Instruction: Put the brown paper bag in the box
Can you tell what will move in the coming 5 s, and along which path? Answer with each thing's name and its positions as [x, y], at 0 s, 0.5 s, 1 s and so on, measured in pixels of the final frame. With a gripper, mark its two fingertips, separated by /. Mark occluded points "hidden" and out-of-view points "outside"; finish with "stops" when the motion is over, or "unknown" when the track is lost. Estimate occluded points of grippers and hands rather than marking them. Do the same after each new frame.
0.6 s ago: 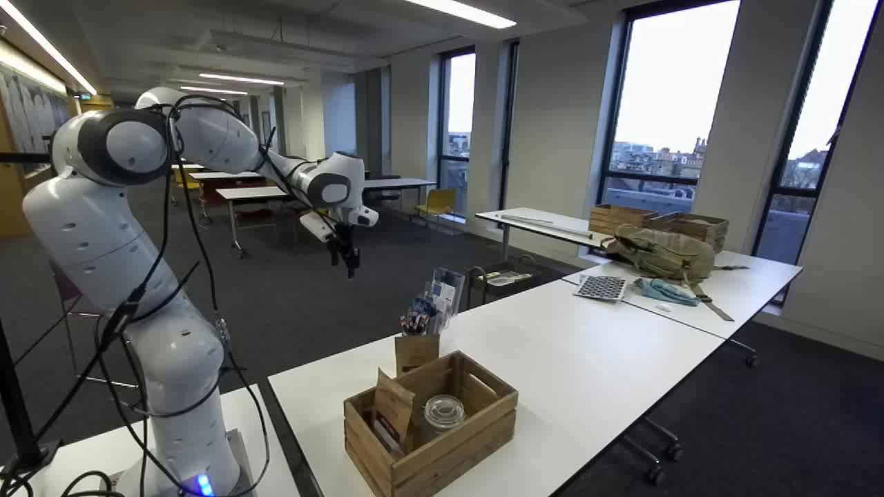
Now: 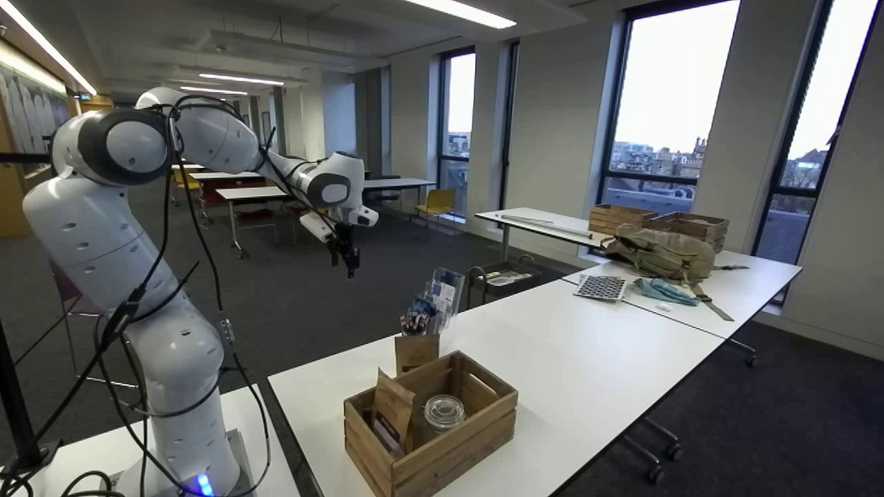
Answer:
brown paper bag: [417, 367] [417, 367] [417, 367] [417, 367] [417, 367] [417, 367] [417, 367] [417, 367] [417, 367] [417, 366] [427, 347]
gripper: [350, 279]/[336, 266] [375, 281]/[367, 266] [406, 300]/[404, 281] [412, 320]/[412, 301] [412, 321]/[412, 299] [415, 332]/[413, 309] [414, 343]/[412, 321] [412, 345]/[411, 326] [411, 340]/[411, 334] [411, 337]/[411, 337] [419, 328]/[419, 328]

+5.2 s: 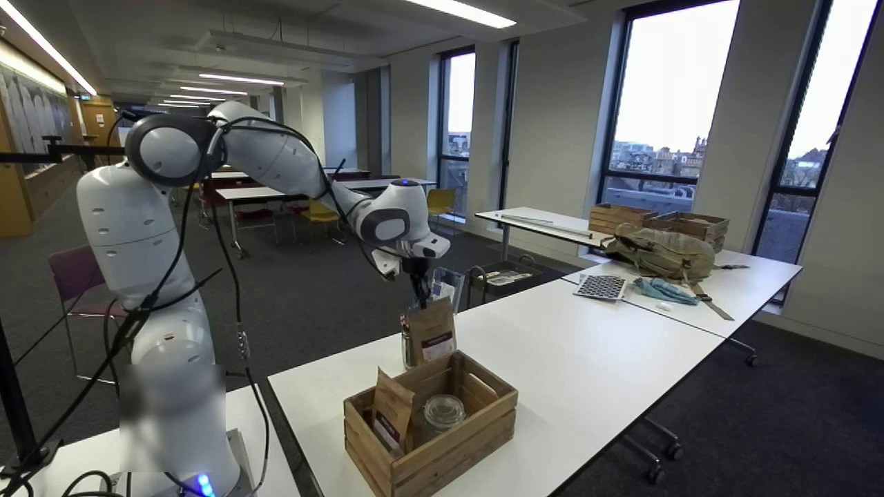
brown paper bag: [432, 335] [439, 326] [445, 316] [451, 313] [475, 320] [482, 344] [474, 357] [465, 370] [455, 383] stops
gripper: [424, 309]/[424, 309] [426, 269]/[426, 269] [429, 268]/[429, 268] [444, 276]/[444, 276] [469, 280]/[469, 280] [478, 303]/[478, 303] [472, 319]/[472, 319] [462, 332]/[462, 332] [452, 348]/[452, 348] [444, 352]/[454, 343] [434, 327]/[447, 307]

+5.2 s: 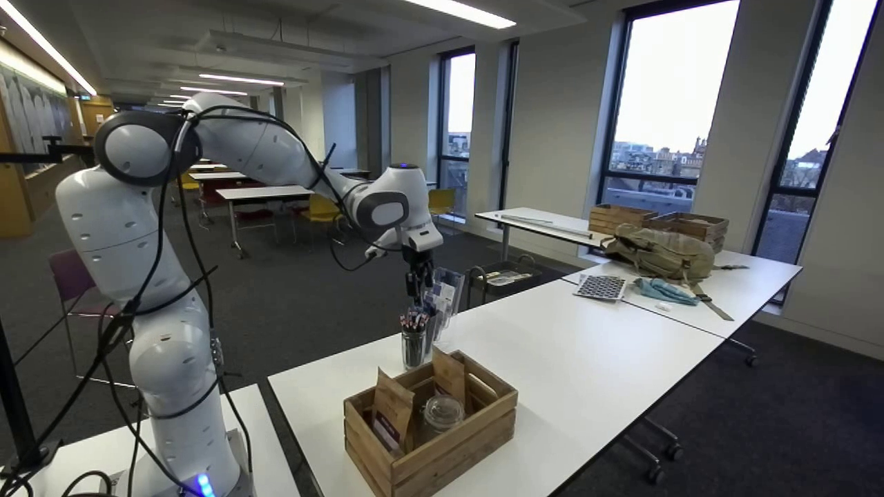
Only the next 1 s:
gripper: [420, 307]/[430, 288] [387, 296]/[388, 282] [380, 308]/[372, 293]

